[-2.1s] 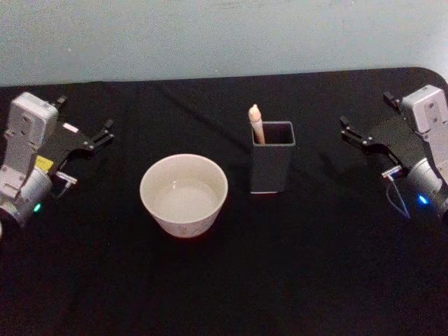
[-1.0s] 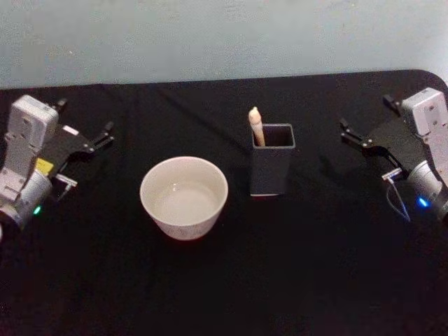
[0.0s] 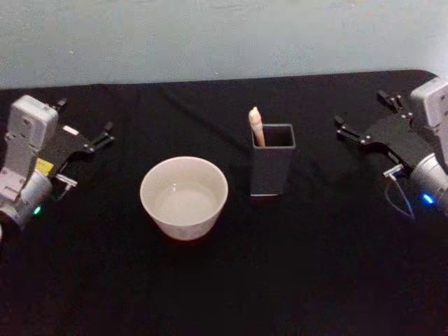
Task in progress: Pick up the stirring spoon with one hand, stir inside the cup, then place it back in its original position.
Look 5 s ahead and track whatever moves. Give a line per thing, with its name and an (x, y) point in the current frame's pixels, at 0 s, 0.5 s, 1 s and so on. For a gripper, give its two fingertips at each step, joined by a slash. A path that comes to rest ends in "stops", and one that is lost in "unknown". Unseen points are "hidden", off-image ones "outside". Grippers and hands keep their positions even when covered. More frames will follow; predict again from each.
robot's right gripper: (339, 115)/(380, 91) (315, 113)/(352, 88) (278, 133)/(310, 104) (255, 132)/(287, 103) (244, 127)/(275, 100) (242, 127)/(274, 101) (239, 129)/(271, 102) (239, 129)/(270, 103) (244, 124)/(264, 107) (252, 119)/(258, 113) (254, 115)/(260, 109)

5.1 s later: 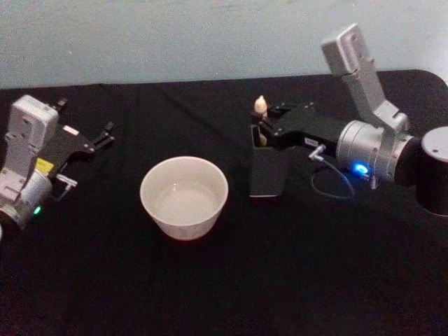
metal spoon with cream handle: (263, 137) (274, 101) (271, 79) (247, 77) (226, 95) (205, 126) (184, 157) (176, 168) (182, 164) (194, 164) (190, 177)
robot's right gripper: (256, 110)/(262, 104) (272, 72)/(279, 66) (283, 34)/(291, 29) (259, 35)/(267, 29) (209, 68)/(217, 61) (184, 115)/(191, 107) (173, 139)/(180, 130) (165, 149)/(172, 141) (172, 142)/(179, 134) (188, 139)/(195, 132) (195, 154)/(201, 146)

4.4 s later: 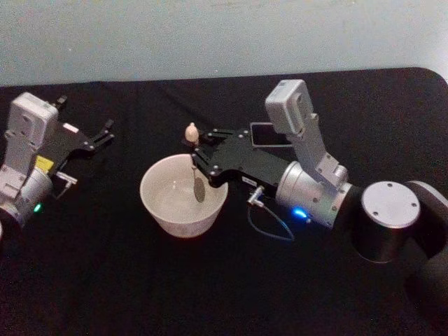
metal spoon with cream handle: (195, 162) (191, 174) (187, 187) (186, 180) (185, 169) (189, 173) (194, 177) (192, 175) (185, 167) (189, 161) (198, 164)
robot's right gripper: (186, 139)/(193, 132) (195, 150)/(202, 142) (183, 166)/(190, 157) (168, 161)/(175, 152) (177, 145)/(184, 137) (190, 142)/(197, 135) (195, 155)/(201, 147) (178, 161)/(184, 154) (170, 151)/(176, 143) (179, 138)/(186, 131) (195, 135)/(202, 128)

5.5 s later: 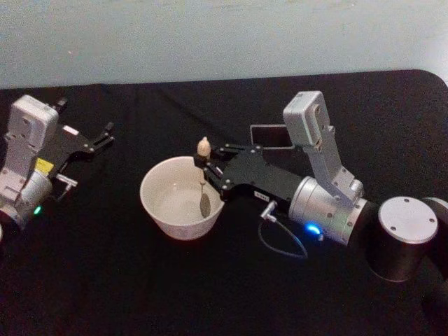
metal spoon with cream handle: (204, 176) (190, 184) (183, 174) (187, 162) (192, 144) (216, 116) (256, 89) (269, 92) (274, 105) (273, 125) (270, 140)
robot's right gripper: (198, 151)/(205, 144) (182, 163)/(189, 155) (174, 149)/(181, 141) (182, 137)/(190, 130) (185, 124)/(193, 117) (208, 83)/(217, 76) (259, 52)/(269, 46) (279, 58)/(289, 53) (277, 74)/(286, 69) (272, 100)/(281, 95) (267, 112)/(276, 107)

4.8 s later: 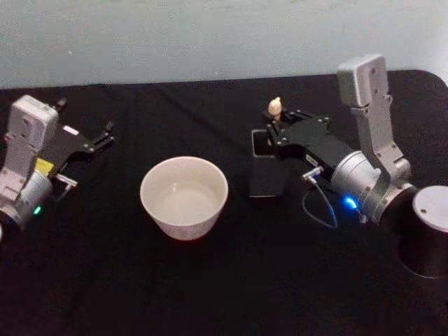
metal spoon with cream handle: (270, 139) (270, 141) (261, 145) stops
robot's right gripper: (269, 109)/(278, 105) (267, 111)/(277, 107) (257, 114)/(284, 101) (250, 119)/(292, 98) (263, 93)/(307, 75) (313, 88)/(356, 75) (309, 116)/(350, 103) stops

